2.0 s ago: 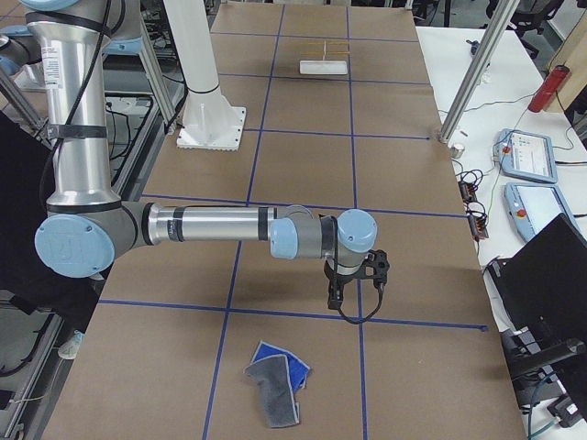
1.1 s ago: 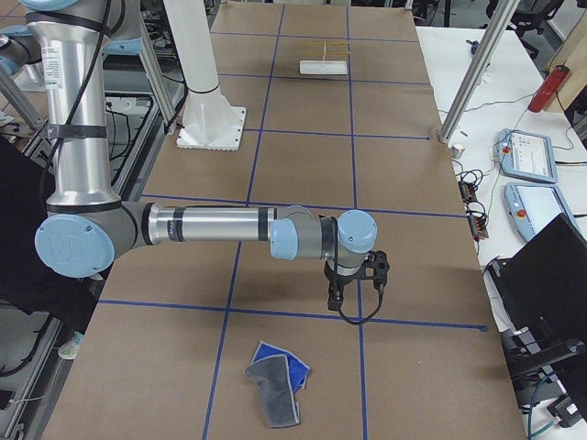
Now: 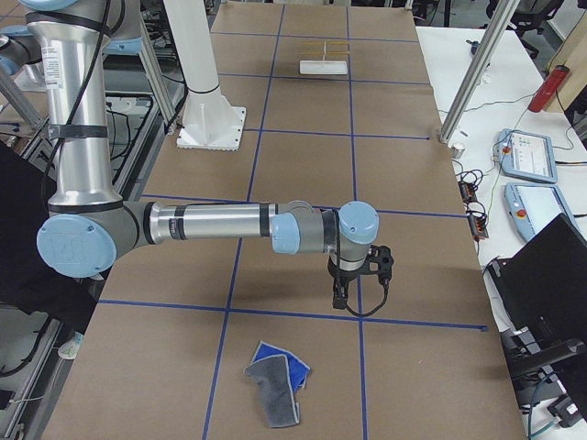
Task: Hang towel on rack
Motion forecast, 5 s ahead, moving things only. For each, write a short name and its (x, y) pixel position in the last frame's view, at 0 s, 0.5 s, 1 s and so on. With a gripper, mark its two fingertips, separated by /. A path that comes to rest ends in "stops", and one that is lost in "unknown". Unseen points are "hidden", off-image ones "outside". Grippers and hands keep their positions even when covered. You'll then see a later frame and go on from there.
grey and blue towel: (278, 381) (278, 381) (278, 381) (278, 381) (278, 381) (279, 383) (280, 385) (282, 391) (311, 358) (350, 274) (360, 204)
robot's left gripper: outside/(332, 7) outside/(335, 6) outside/(335, 6) outside/(335, 6) outside/(335, 6) outside/(335, 6) outside/(334, 7) outside/(334, 7) outside/(335, 7) (342, 1)/(337, 8) (352, 3)/(351, 10)
robot's right gripper: (338, 272)/(337, 303) (324, 286)/(324, 318) (302, 330)/(303, 363) (284, 358)/(284, 393) (261, 368)/(259, 403) (258, 370)/(256, 405) (258, 373)/(256, 404) (264, 387)/(264, 389) (296, 360)/(296, 361) (350, 257)/(351, 258) (360, 173)/(361, 174)

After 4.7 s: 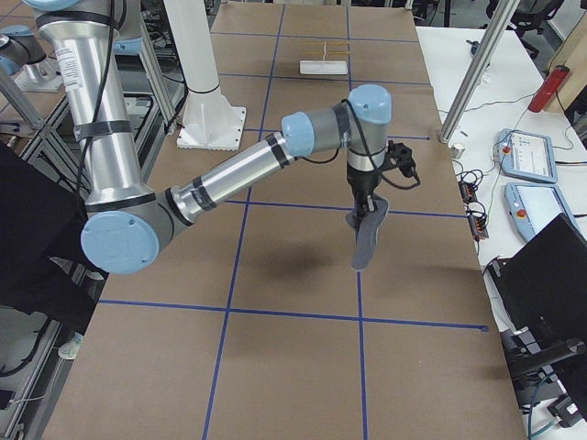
grey and blue towel: (367, 230) (354, 184) (342, 138) (332, 120) (326, 105) (327, 102) (327, 99) (327, 98) (328, 103) (331, 103) (341, 77)
robot's left gripper: (345, 1)/(340, 8) (359, 10)/(360, 16) (362, 44)/(367, 48) (353, 70)/(363, 72) (342, 92)/(351, 91) (339, 97)/(346, 94) (337, 98)/(348, 92) (335, 102)/(343, 97) (340, 100)/(340, 100) (346, 95)/(346, 95) (359, 67)/(360, 67)
robot's right gripper: (361, 214)/(361, 215) (352, 151)/(352, 152) (335, 124)/(335, 124) (322, 108)/(322, 109) (318, 93)/(318, 94) (319, 88)/(319, 88) (319, 86)/(319, 87) (318, 86)/(318, 86) (316, 87)/(317, 88) (313, 89)/(314, 94) (308, 99)/(311, 119)

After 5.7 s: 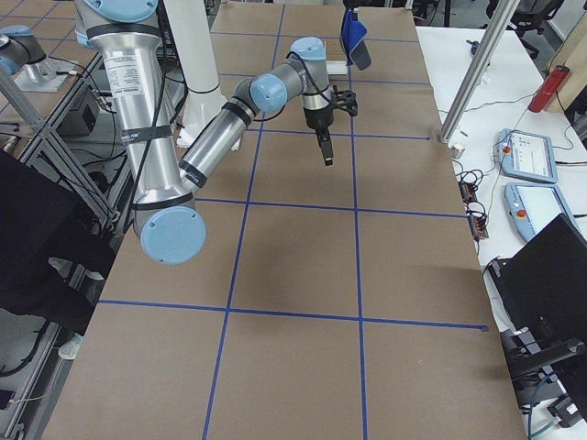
grey and blue towel: (355, 39) (343, 42) (331, 44) (327, 45) (327, 46) stops
robot's left gripper: (357, 26)/(357, 25) (348, 24)/(348, 24) (336, 27)/(336, 27) (328, 29)/(328, 29) (329, 32)/(329, 32) (332, 33)/(333, 33) (337, 24)/(337, 27) (343, 8)/(341, 15) outside outside outside
robot's right gripper: (322, 145)/(327, 163) (333, 168)/(340, 186) (340, 181)/(346, 201) (342, 182)/(349, 203) (342, 182)/(349, 203) (342, 182)/(347, 203) (335, 204)/(337, 228) (333, 245)/(338, 273) (324, 272)/(328, 304) (317, 287)/(321, 319) (316, 287)/(316, 320)

